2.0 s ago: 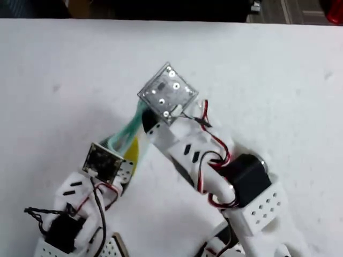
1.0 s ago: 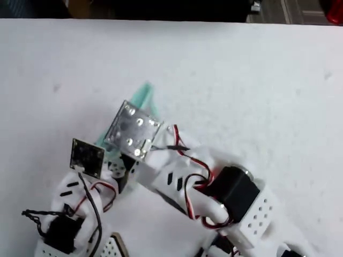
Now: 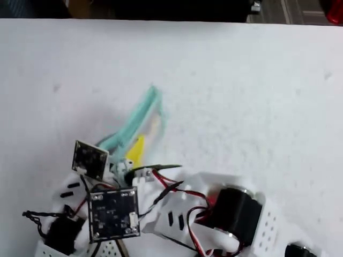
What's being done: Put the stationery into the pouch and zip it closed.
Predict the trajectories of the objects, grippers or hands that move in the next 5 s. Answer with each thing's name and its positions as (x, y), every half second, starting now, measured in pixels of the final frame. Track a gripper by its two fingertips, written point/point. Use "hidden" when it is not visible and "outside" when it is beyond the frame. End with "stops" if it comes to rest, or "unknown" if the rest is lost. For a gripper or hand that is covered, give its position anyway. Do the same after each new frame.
translucent pouch with teal zipper: (135, 133) (131, 130) (131, 129) (132, 128) (137, 125) (141, 118) (160, 143) (155, 138) (152, 134) (157, 132) (160, 131)
left gripper: (135, 132)/(142, 134) (130, 131)/(136, 132) (128, 131)/(134, 132) (130, 132)/(137, 134) (124, 134)/(152, 144) (113, 132)/(139, 144) (108, 125)/(140, 149) (122, 136)/(140, 148) (134, 145)/(140, 147) (137, 147)/(144, 149) (139, 147)/(145, 150)
right gripper: (125, 176)/(129, 171) (129, 148)/(151, 124) (127, 134)/(154, 109) (132, 125)/(147, 114) (139, 116)/(145, 112) (144, 115)/(148, 111) (149, 131)/(152, 126) (152, 125)/(163, 121) (157, 117)/(175, 111) (167, 101)/(192, 79) (168, 106)/(194, 84)

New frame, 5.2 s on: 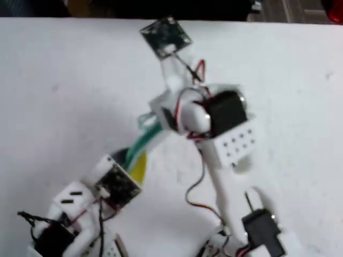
translucent pouch with teal zipper: (160, 131) (166, 136) (161, 137) (156, 137) (141, 134) (141, 132) (145, 129) (144, 128) (142, 127) (147, 121) (161, 113)
left gripper: (139, 147)/(145, 150) (143, 150)/(149, 155) (140, 142)/(153, 150) (136, 133)/(157, 145) (134, 134)/(141, 135) (134, 134)/(140, 136) (135, 134)/(141, 136) (131, 135)/(137, 137) (130, 136)/(136, 138) (120, 133)/(129, 135) (98, 128)/(117, 128)
right gripper: (166, 113)/(190, 96) (175, 120)/(181, 115) (170, 111)/(175, 107) (165, 102)/(170, 99) (181, 73)/(187, 71) (184, 54)/(190, 52) (194, 53)/(201, 51) (170, 99)/(210, 85) (143, 118)/(168, 105) (149, 116)/(158, 110) (164, 106)/(171, 101)

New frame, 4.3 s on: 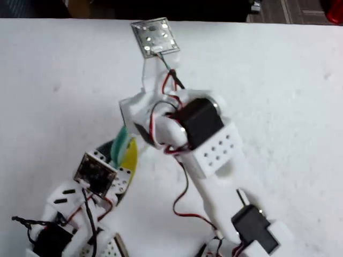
translucent pouch with teal zipper: (142, 125) (156, 116) (169, 107) (176, 105) (174, 111) (171, 117) (172, 118) stops
left gripper: (129, 135)/(135, 138) (107, 130)/(122, 130) (85, 125)/(109, 123) (72, 122)/(101, 118) (73, 121)/(102, 116) (74, 120)/(102, 115) (75, 119)/(103, 115) (75, 118)/(105, 115) (76, 117)/(106, 115) (62, 118)/(77, 119) (47, 134)/(50, 135)
right gripper: (144, 120)/(153, 114) (158, 110)/(166, 105) (172, 99)/(179, 96) (185, 97)/(191, 94) (194, 107)/(200, 104) (204, 116)/(209, 114) (210, 115)/(220, 114) (215, 115)/(230, 114) (221, 114)/(241, 114) (235, 101)/(247, 100) (256, 129)/(261, 129)

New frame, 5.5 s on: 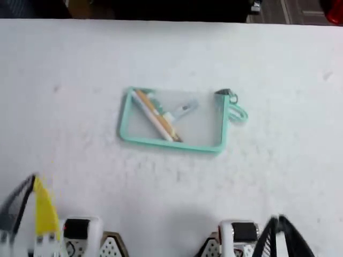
left gripper: (34, 174)/(38, 176) (49, 163)/(53, 164) (80, 141)/(85, 142) (89, 152)/(93, 153) (96, 163)/(100, 165) (96, 170)/(100, 171) stops
right gripper: (274, 216)/(281, 215) (256, 164)/(261, 164) (231, 141)/(236, 141) (225, 151)/(230, 151) (220, 162)/(225, 162) (219, 173)/(224, 173) (219, 178)/(223, 177) stops

